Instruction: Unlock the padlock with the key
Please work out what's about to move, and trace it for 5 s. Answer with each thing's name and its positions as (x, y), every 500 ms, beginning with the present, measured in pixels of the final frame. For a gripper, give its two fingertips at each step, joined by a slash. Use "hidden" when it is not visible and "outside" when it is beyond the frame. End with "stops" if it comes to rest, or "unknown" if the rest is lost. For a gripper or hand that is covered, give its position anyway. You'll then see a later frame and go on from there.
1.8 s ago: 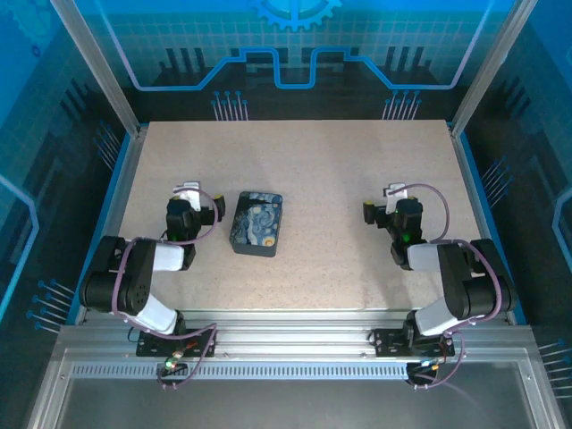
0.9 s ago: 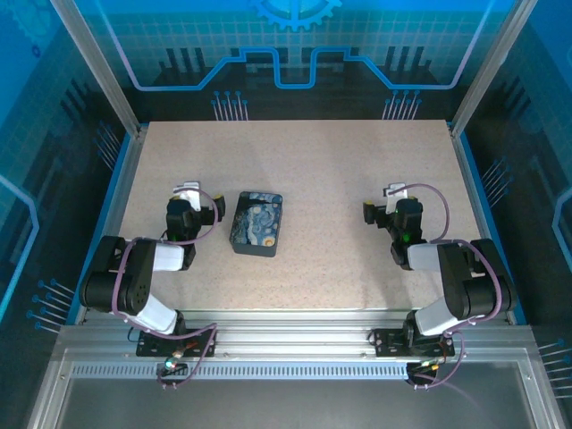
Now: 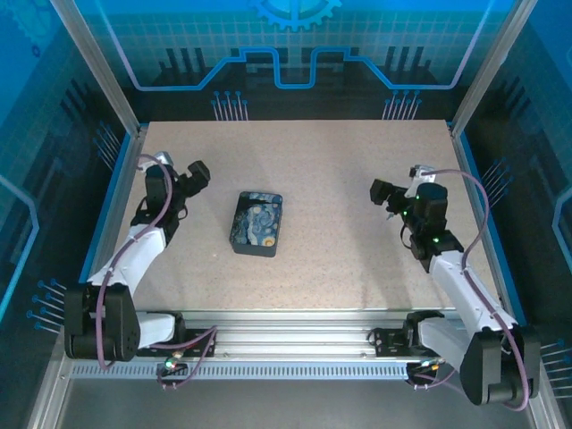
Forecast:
blue Starry Night tin box: (256, 223) (256, 223) (267, 223) (278, 221) (282, 220) (282, 220) (284, 224) (294, 222) (302, 217) stops
small blue padlock: hidden hidden hidden (265, 238) (265, 238) (265, 238) (273, 243) (289, 245) (301, 240) stops
robot's left gripper: (174, 182)/(200, 167) (220, 229)/(237, 215) (243, 239)/(258, 229) (270, 241)/(287, 233) (240, 206)/(262, 194) (249, 195)/(270, 186) (252, 215)/(271, 207) (261, 221)/(280, 214) (273, 224)/(292, 216) (266, 215)/(288, 207) (273, 231)/(294, 228)
robot's right gripper: (379, 181)/(409, 188) (362, 205)/(387, 214) (333, 233)/(358, 237) (324, 236)/(349, 240) (313, 242)/(339, 247) (305, 245)/(330, 251) (296, 236)/(316, 241) (303, 224)/(321, 230) (311, 210)/(332, 216) (319, 207)/(343, 213) (372, 202)/(390, 209)

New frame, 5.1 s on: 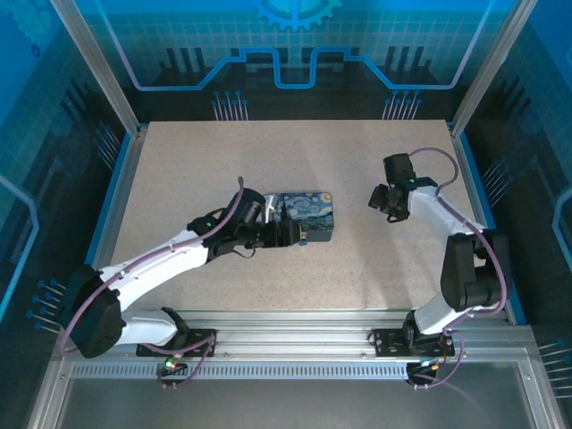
small silver key: (393, 214) (393, 214) (393, 214) (393, 216) (391, 214) hidden hidden (339, 211) stops
robot's left gripper: (277, 236)/(298, 234) (288, 250)/(310, 252) (287, 256)/(309, 256) (287, 257)/(309, 257) (287, 256)/(309, 256) (288, 231)/(308, 231) (310, 210)/(324, 213) (325, 210)/(332, 212) (328, 215)/(335, 217) (331, 217)/(336, 219) (332, 213)/(338, 216)
robot's right gripper: (377, 203)/(393, 210) (387, 205)/(400, 211) (388, 210)/(399, 215) (394, 212)/(395, 213) (394, 211)/(395, 211) (380, 193)/(380, 194) (350, 204)/(351, 204) (343, 204)/(343, 204) (339, 204)/(339, 205) stops

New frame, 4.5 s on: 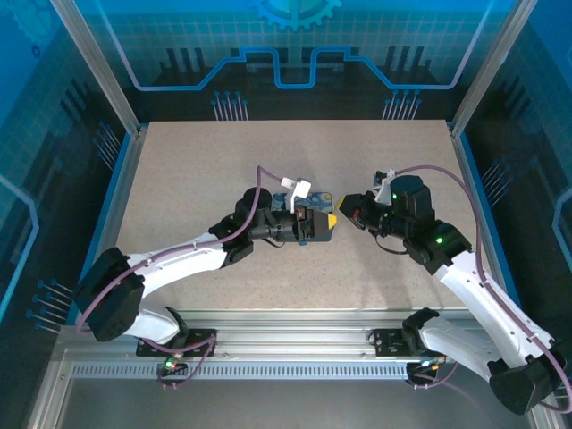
small silver key: (337, 210) (337, 210) (337, 210) (337, 210) (337, 211) (336, 212) (336, 214) (331, 219) (325, 223) (321, 226) (319, 227)
robot's left gripper: (331, 217)/(336, 219) (332, 213)/(338, 216) (332, 213)/(337, 215) (333, 214)/(338, 217) (336, 219)/(337, 219) (334, 219)/(334, 219) (330, 223)/(330, 223) (326, 218)/(326, 219) (315, 227)/(315, 227) (316, 230)/(316, 230) (313, 227)/(314, 227)
robot's right gripper: (338, 204)/(339, 204) (338, 205)/(338, 206) (338, 206)/(338, 206) (339, 205)/(339, 206) (340, 206)/(340, 206) (341, 207)/(341, 207) (343, 209)/(345, 211) (350, 208)/(360, 214) (329, 216)/(334, 216) (322, 223)/(324, 222) (323, 223)/(323, 223)

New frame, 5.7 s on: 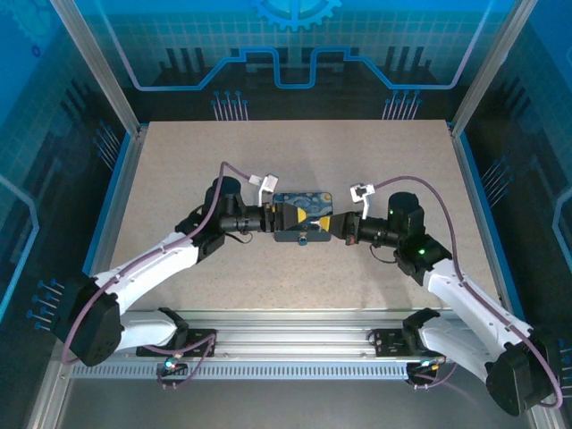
robot's left gripper: (295, 217)/(305, 215) (305, 210)/(308, 208) (308, 211)/(311, 210) (308, 209)/(310, 209) (309, 209)/(309, 209) (308, 214)/(309, 214) stops
robot's right gripper: (322, 220)/(323, 220) (319, 209)/(319, 209) (318, 208)/(318, 208) (317, 210)/(318, 210) (317, 212)/(320, 212) (316, 218)/(320, 218) (314, 220)/(316, 219) stops

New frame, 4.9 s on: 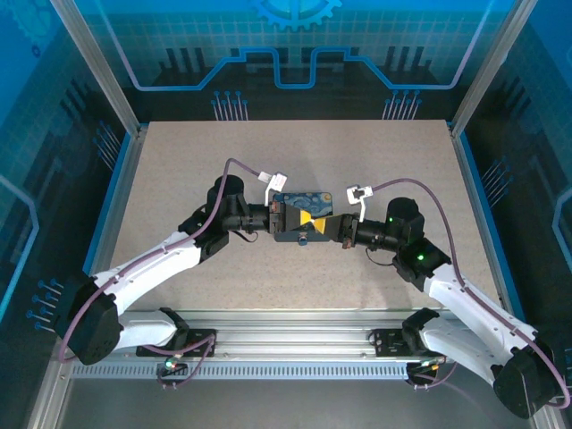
small blue padlock: (302, 240) (302, 240) hidden (302, 240) (303, 237) (310, 236) (309, 234) stops
small silver key: (312, 221) (315, 223) (334, 213) (344, 207) (341, 205) (339, 207) stops
robot's left gripper: (310, 217)/(310, 217) (305, 216)/(312, 217) (292, 243)/(313, 247) (295, 240)/(318, 248) (298, 237)/(321, 245) (304, 237)/(321, 245) (305, 235)/(319, 242) (311, 235)/(324, 240) (315, 236)/(324, 239) (314, 236)/(317, 236) (314, 237)/(315, 237)
robot's right gripper: (316, 222)/(317, 222) (320, 223)/(320, 223) (341, 212)/(341, 212) (347, 209)/(348, 209) (344, 206)/(344, 206) (342, 208)/(342, 208) (339, 209)/(340, 210) (339, 210)/(339, 210) (338, 209)/(338, 209) (338, 207)/(339, 207) (342, 206)/(343, 207)

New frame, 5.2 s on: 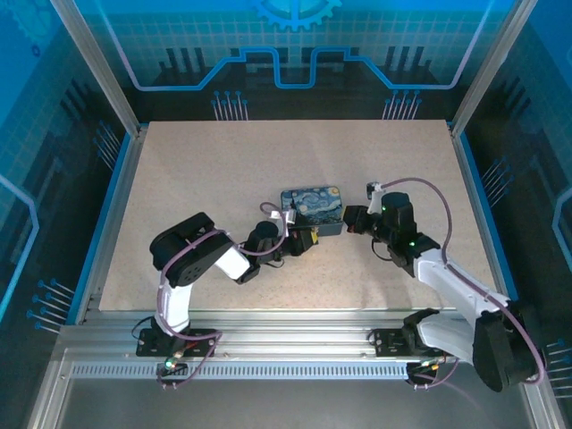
small blue padlock: (314, 232) (313, 230) (313, 225) (314, 220) (314, 219) (314, 217) stops
small silver key: (341, 211) (344, 228) (338, 236) (329, 239) (324, 238) (320, 236) (318, 231) (318, 231) (320, 233) (318, 232) (316, 229)
robot's left gripper: (313, 236)/(315, 236) (310, 234)/(311, 234) (312, 227)/(313, 226) (312, 225)/(313, 225) (312, 223)/(313, 222) stops
robot's right gripper: (344, 210)/(345, 210) (348, 229)/(348, 229) (341, 243)/(341, 243) (334, 241)/(334, 241) (328, 241)/(328, 241) (323, 237)/(324, 238) (321, 233)/(322, 234) (321, 233)/(321, 233) (323, 236)/(324, 236) (322, 233)/(322, 233) (321, 231)/(321, 231)

